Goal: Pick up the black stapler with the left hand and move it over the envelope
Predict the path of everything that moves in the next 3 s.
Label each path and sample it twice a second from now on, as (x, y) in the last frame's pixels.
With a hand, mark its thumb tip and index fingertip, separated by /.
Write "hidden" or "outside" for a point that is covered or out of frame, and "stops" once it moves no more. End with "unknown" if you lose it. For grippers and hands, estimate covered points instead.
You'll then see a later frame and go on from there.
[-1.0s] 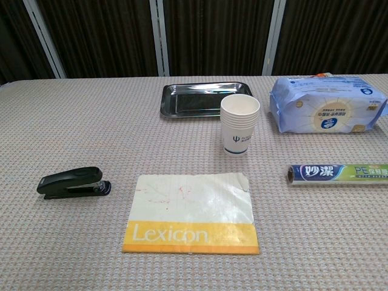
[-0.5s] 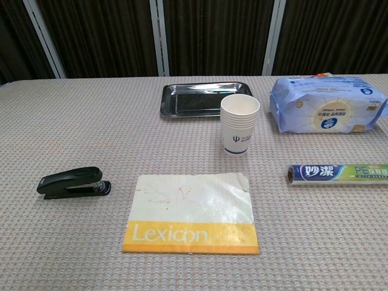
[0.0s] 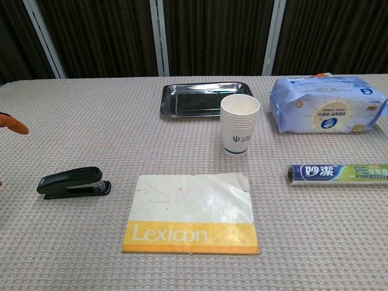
black stapler: (74, 183) (74, 183) (84, 179) (122, 162) (170, 181) (193, 198) (193, 198)
left robot hand: (1, 184)/(27, 132) (46, 197)/(64, 163) (78, 188)/(83, 168) (116, 171)/(118, 151) (163, 191)/(174, 168) (179, 208)/(205, 161) (159, 199)/(196, 122)

